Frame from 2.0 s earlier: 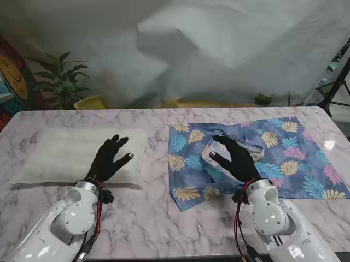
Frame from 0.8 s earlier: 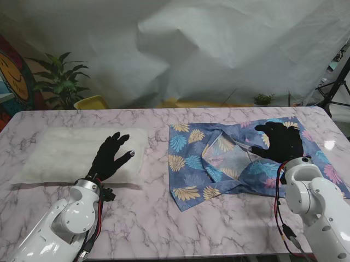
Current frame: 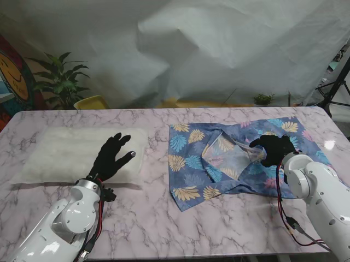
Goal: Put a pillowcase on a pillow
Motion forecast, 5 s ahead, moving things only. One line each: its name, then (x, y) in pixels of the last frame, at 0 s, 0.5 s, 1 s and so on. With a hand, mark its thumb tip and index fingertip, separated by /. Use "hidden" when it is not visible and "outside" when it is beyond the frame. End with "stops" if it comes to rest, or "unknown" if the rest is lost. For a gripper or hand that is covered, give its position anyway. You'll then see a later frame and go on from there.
blue leaf-patterned pillowcase: (250, 161) (250, 161) (250, 161) (250, 161) (250, 159) (247, 160) (244, 161) (240, 162) stops
left hand: (133, 154)/(130, 137) (135, 154)/(131, 138) (136, 155)/(132, 138) (136, 154)/(133, 138) (135, 154)/(132, 138) (134, 154)/(132, 138) (121, 155)/(118, 134) (108, 155)/(105, 130) (95, 182)/(94, 151) (96, 187)/(100, 156) (96, 182)/(103, 153)
right hand: (261, 162)/(250, 146) (260, 163)/(247, 151) (259, 162)/(252, 160) (259, 161)/(256, 158) (258, 150)/(254, 145) (252, 146)/(248, 141) (246, 147)/(242, 141) (240, 147)/(237, 140) (237, 148)/(235, 141) stops

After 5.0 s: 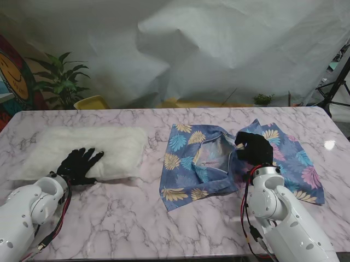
white pillow: (85, 153) (85, 151) (84, 150) (124, 138) (156, 146) (173, 154) (177, 154) (166, 160) (173, 157) (185, 153) (184, 151)
blue leaf-patterned pillowcase: (240, 163) (240, 163) (240, 163) (240, 163) (240, 163) (240, 163) (239, 163) (238, 164) (238, 164) (234, 167) (231, 168)
left hand: (96, 182)/(103, 153) (95, 170)/(104, 151) (100, 158)/(103, 144) (124, 141)/(130, 125) (145, 154)/(156, 141) (160, 160)/(172, 150) (162, 158)/(176, 148) (150, 164)/(163, 155) (160, 162)/(173, 153) (177, 157)/(188, 148) (180, 156)/(187, 144)
right hand: (238, 150)/(236, 144) (237, 151)/(236, 144) (237, 151)/(235, 145) (237, 152)/(235, 145) (238, 152)/(236, 145) (236, 153)/(234, 146) (237, 153)/(235, 147) (240, 153)/(237, 147) (233, 154)/(230, 148) (224, 161)/(220, 154) (221, 162)/(217, 156)

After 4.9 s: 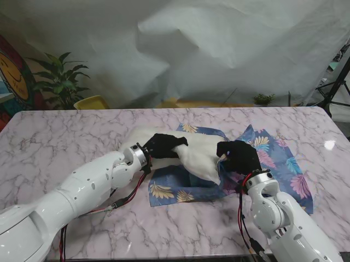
white pillow: (185, 151) (178, 150) (177, 151) (176, 154) (176, 156) (177, 157) (178, 158) (179, 157) (180, 157) (186, 158) (188, 156)
blue leaf-patterned pillowcase: (232, 168) (230, 168) (228, 168) (225, 167) (221, 167) stops
left hand: (179, 156)/(188, 145) (183, 153)/(185, 140) (188, 155)/(189, 141) (192, 159)/(192, 144) (193, 161)/(193, 145) (192, 161)/(193, 146) (191, 163)/(194, 149) (193, 164)/(194, 150) (195, 166)/(194, 151) (201, 173)/(194, 155) (189, 174)/(188, 144)
right hand: (222, 161)/(218, 155) (217, 166)/(212, 160) (208, 164)/(203, 158) (206, 153)/(205, 147) (199, 152)/(196, 144) (202, 153)/(198, 138) (213, 152)/(209, 128) (209, 148)/(204, 129) (202, 142)/(196, 133) (198, 141)/(191, 136) (204, 143)/(198, 138)

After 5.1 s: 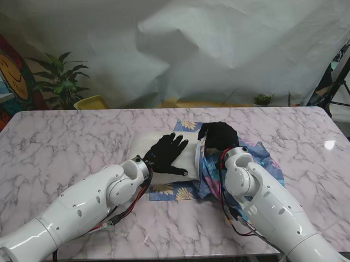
white pillow: (188, 156) (188, 157) (190, 156) (192, 153) (194, 147) (200, 145) (203, 147) (203, 149) (203, 149) (203, 151) (202, 153)
blue leaf-patterned pillowcase: (219, 165) (219, 165) (219, 164) (218, 163) (218, 158) (222, 155) (225, 155) (226, 155) (225, 156) (225, 157) (225, 160)
left hand: (186, 174)/(187, 141) (162, 175)/(165, 144) (162, 175)/(171, 146) (167, 166)/(174, 151) (172, 157)/(178, 147) (179, 155)/(183, 144) (184, 157)/(185, 145) (184, 156)/(183, 143) (186, 158)/(184, 143) (186, 160)/(186, 144) (186, 162)/(187, 146)
right hand: (205, 144)/(199, 139) (207, 144)/(201, 139) (202, 144)/(196, 139) (198, 143)/(191, 139) (191, 142)/(184, 137) (189, 141)/(182, 137) (185, 142)/(177, 139) (185, 146)/(179, 142) (184, 149)/(181, 138) (192, 145)/(192, 129) (200, 143)/(195, 126)

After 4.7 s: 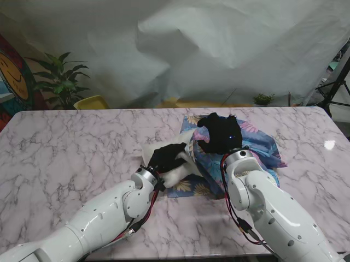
white pillow: (202, 151) (201, 154) (201, 156) (201, 155) (202, 154) (201, 153) (200, 153) (199, 156) (198, 156) stops
blue leaf-patterned pillowcase: (224, 157) (225, 161) (225, 164) (225, 163) (225, 160) (226, 159) (227, 157) (229, 159) (229, 159) (224, 156) (216, 150)
left hand: (186, 160)/(186, 145) (185, 163)/(187, 148) (185, 164)/(189, 150) (188, 164)/(192, 151) (189, 162)/(191, 148) (188, 159)/(188, 144) (189, 159)/(189, 147) (194, 166)/(195, 154) (193, 167)/(193, 155) (192, 163)/(189, 152) (194, 164)/(192, 154)
right hand: (198, 142)/(198, 125) (201, 143)/(193, 126) (203, 145)/(189, 130) (195, 143)/(188, 139) (193, 146)/(187, 134) (205, 150)/(203, 134) (219, 152)/(219, 142) (221, 155)/(216, 145) (215, 148)/(214, 137) (215, 146)/(220, 142) (215, 143)/(223, 144)

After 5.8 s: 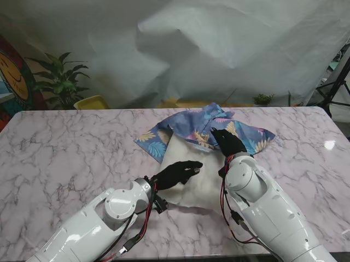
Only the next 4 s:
white pillow: (200, 164) (200, 165) (200, 165) (200, 165) (200, 163) (203, 155) (207, 152) (212, 155) (214, 156)
blue leaf-patterned pillowcase: (205, 139) (196, 138) (195, 138) (195, 138) (195, 138) (196, 133) (200, 134) (206, 141) (210, 144)
left hand: (198, 170)/(202, 164) (200, 166)/(213, 166) (189, 142)/(197, 138) (173, 140)/(175, 131) (177, 152)/(180, 143) (175, 149)/(178, 140) (169, 145)/(170, 134) (160, 146)/(162, 129) (165, 147)/(168, 131)
right hand: (213, 130)/(221, 132) (214, 116)/(221, 116) (220, 111)/(225, 108) (198, 174)/(203, 148) (190, 207)/(185, 173) (200, 198)/(191, 167) (212, 185)/(199, 166) (218, 183)/(208, 165) (221, 184)/(212, 165)

